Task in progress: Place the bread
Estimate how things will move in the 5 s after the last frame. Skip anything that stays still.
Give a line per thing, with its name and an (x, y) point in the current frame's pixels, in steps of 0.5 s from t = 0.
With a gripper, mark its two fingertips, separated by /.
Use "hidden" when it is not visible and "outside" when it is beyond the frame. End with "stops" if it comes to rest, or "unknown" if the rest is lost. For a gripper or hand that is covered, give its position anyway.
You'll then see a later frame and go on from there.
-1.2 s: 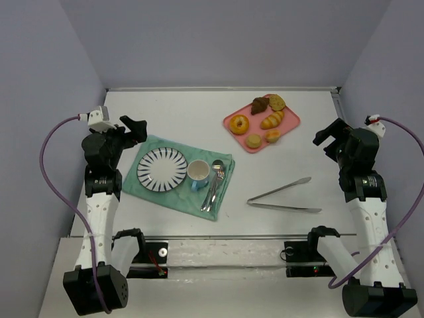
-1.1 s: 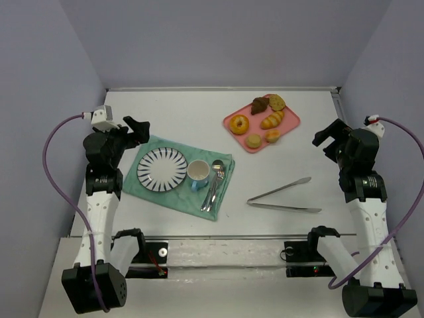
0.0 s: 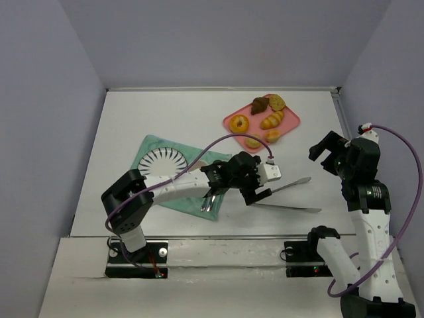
metal tongs: (285, 197) (285, 197) (285, 197) (285, 197) (286, 195) (282, 173) (267, 143) (231, 130) (225, 130) stops
robot's left gripper: (257, 176)/(263, 198) (259, 186)/(263, 207) (259, 190)/(262, 211) (270, 188)/(273, 208) (276, 190)/(278, 205) (273, 189)/(274, 193) (257, 145)/(260, 148) (228, 132)/(233, 134) (219, 135)/(228, 136) stops
robot's right gripper: (311, 148)/(333, 160) (308, 151)/(329, 161) (306, 153)/(328, 162) (307, 154)/(329, 163) (307, 154)/(329, 163) (318, 153)/(341, 162) (323, 151)/(345, 162) (322, 150)/(343, 163) stops

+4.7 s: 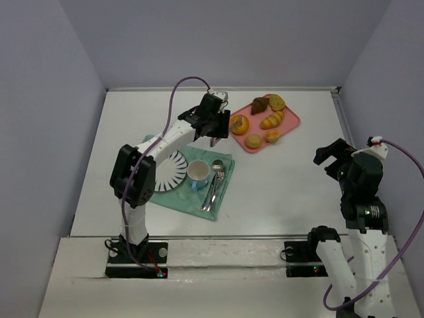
metal tongs: (227, 131) (226, 133) (225, 123) (166, 142) (160, 171) (156, 167) (181, 127) (209, 105) (207, 111) (205, 114) (205, 114)
orange ring-shaped bread: (239, 124) (240, 124) (239, 112) (169, 123) (159, 158) stops
robot's left gripper: (217, 133)/(228, 134) (221, 137)/(227, 137) (221, 126)/(227, 126) (160, 143)/(166, 140) (154, 180)/(160, 176) (150, 175)/(161, 168) (175, 134)/(185, 132) (204, 104)/(212, 109) (198, 111)/(209, 118) (190, 99)/(207, 107) (148, 127)/(169, 118)

